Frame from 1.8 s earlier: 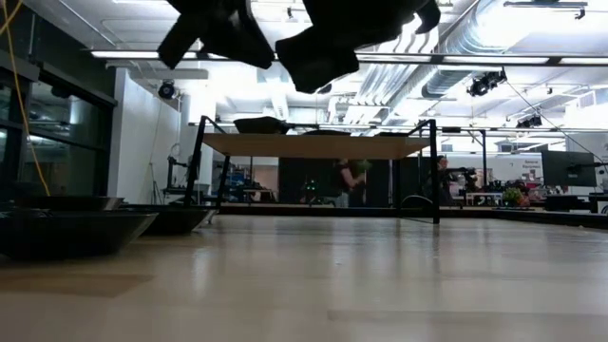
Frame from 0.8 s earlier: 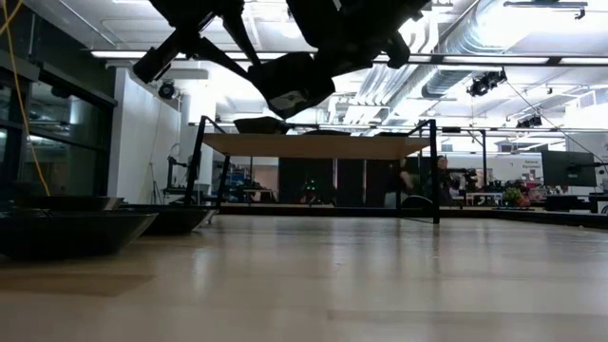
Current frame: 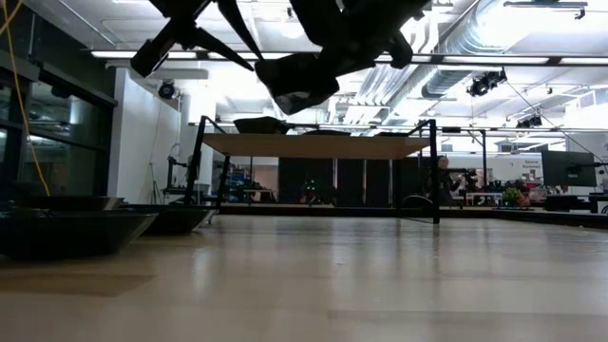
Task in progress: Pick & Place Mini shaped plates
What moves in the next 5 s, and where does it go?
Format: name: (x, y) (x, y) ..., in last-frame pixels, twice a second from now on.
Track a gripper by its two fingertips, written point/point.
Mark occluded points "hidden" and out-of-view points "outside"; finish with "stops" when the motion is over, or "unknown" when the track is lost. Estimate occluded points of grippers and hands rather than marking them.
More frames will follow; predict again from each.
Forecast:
black mini square dish: (296, 84) (293, 80) (290, 77) (288, 73) (288, 67) (287, 61) (287, 57) (290, 57) (290, 52) (284, 52) (273, 58)
robot's left gripper: (261, 35)/(254, 43) (261, 42)/(254, 50) (258, 31)/(251, 39) (253, 22)/(246, 30) (253, 19)/(245, 27) (268, 3)/(248, 28) (274, 15)/(253, 39) (265, 27)/(261, 31) (264, 28)/(263, 28) (263, 29)/(263, 29) (249, 44)/(249, 44)
robot's right gripper: (314, 79)/(314, 79) (304, 71)/(304, 71) (302, 76)/(302, 76) (304, 70)/(304, 70) (307, 65)/(307, 65) (306, 64)/(306, 64) (302, 59)/(302, 59) (303, 60)/(303, 60) (297, 58)/(302, 61) outside/(316, 17) (357, 5)/(372, 21)

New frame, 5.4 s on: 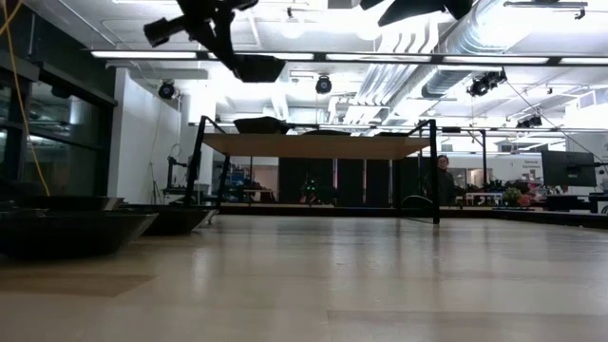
black mini square dish: (257, 67) (258, 80) (264, 92) (265, 102) (263, 111) (261, 120) (260, 125) stops
robot's left gripper: (232, 53)/(232, 53) (241, 68)/(241, 68) (251, 81)/(251, 81) (252, 94)/(252, 94) (248, 98)/(248, 98) (250, 97)/(249, 97) (249, 96)/(247, 97) (216, 85)/(213, 85) (178, 85)/(174, 84) (110, 120)/(104, 119) (84, 133)/(77, 133)
robot's right gripper: (362, 9)/(377, 24) (367, 42)/(382, 54) (370, 57)/(385, 68) (370, 56)/(385, 68) (370, 56)/(385, 68) (370, 56)/(385, 68) (370, 56)/(385, 68) (372, 59)/(387, 70) stops

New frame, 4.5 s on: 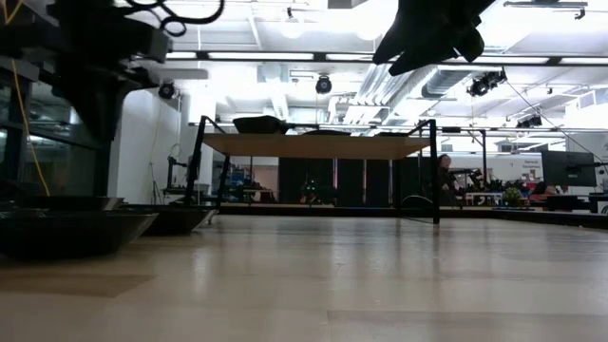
black mini square dish: (69, 209) (69, 209) (69, 209) (69, 209) (69, 209) (69, 209) (69, 209) (69, 209) (70, 209) (77, 206) (97, 186)
robot's left gripper: (110, 120)/(104, 119) (84, 133)/(77, 133) (73, 153)/(59, 156) (85, 159)/(58, 169) (79, 169)/(55, 180) (79, 169)/(55, 180) (77, 171)/(49, 182) (77, 182)/(51, 195) (71, 185)/(58, 192) (61, 189)/(60, 190) (67, 163)/(66, 163)

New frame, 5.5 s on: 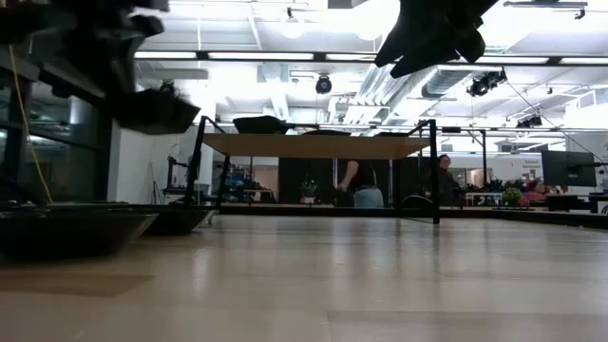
black mini square dish: (154, 111) (212, 97) (251, 70) (256, 85) (262, 99) (265, 108) (264, 108) (262, 114) (260, 123) stops
robot's left gripper: (133, 87)/(132, 87) (196, 76)/(195, 76) (238, 55)/(238, 55) (247, 70)/(247, 70) (257, 86)/(257, 86) (252, 96)/(252, 96) (252, 96)/(252, 96) (253, 95)/(251, 97) (242, 87)/(240, 89) (192, 111)/(186, 111) (173, 143)/(166, 147)
robot's right gripper: (377, 65)/(391, 75) (377, 65)/(391, 75) (378, 75)/(392, 84) (378, 88)/(392, 97) (378, 88)/(392, 97) (378, 88)/(392, 97) (378, 88)/(392, 97) (378, 88)/(392, 97) (379, 88)/(392, 97) (379, 89)/(392, 98) (383, 92)/(394, 101)

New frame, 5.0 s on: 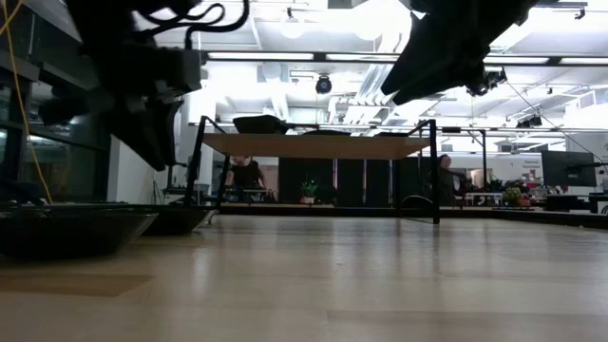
robot's left gripper: (173, 143)/(166, 147) (164, 174)/(157, 179) (174, 186)/(168, 191) (178, 189)/(172, 195) (179, 188)/(173, 194) (181, 197)/(175, 204) (183, 196)/(177, 202) (185, 192)/(179, 199) (188, 190)/(183, 197) (190, 193)/(185, 200) (190, 196)/(184, 203)

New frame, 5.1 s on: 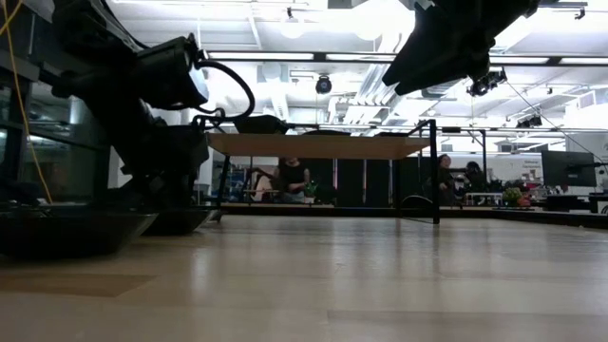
shallow black mini plate: (198, 215) (202, 212) (206, 209) (213, 198) (234, 154) (259, 116) stops
robot's left gripper: (190, 198)/(184, 205) (191, 200)/(185, 207) (188, 205)/(188, 206) (202, 186)/(202, 186) (223, 138)/(223, 138) (244, 97)/(244, 97) stops
robot's right gripper: (384, 83)/(395, 92) (384, 83)/(395, 91) (384, 83)/(395, 91) (384, 83)/(396, 92) (381, 79)/(393, 90) (325, 55)/(339, 64) (294, 76)/(311, 83) (276, 92)/(292, 100) (273, 105)/(286, 112) (276, 106)/(283, 110) (277, 107)/(279, 108)

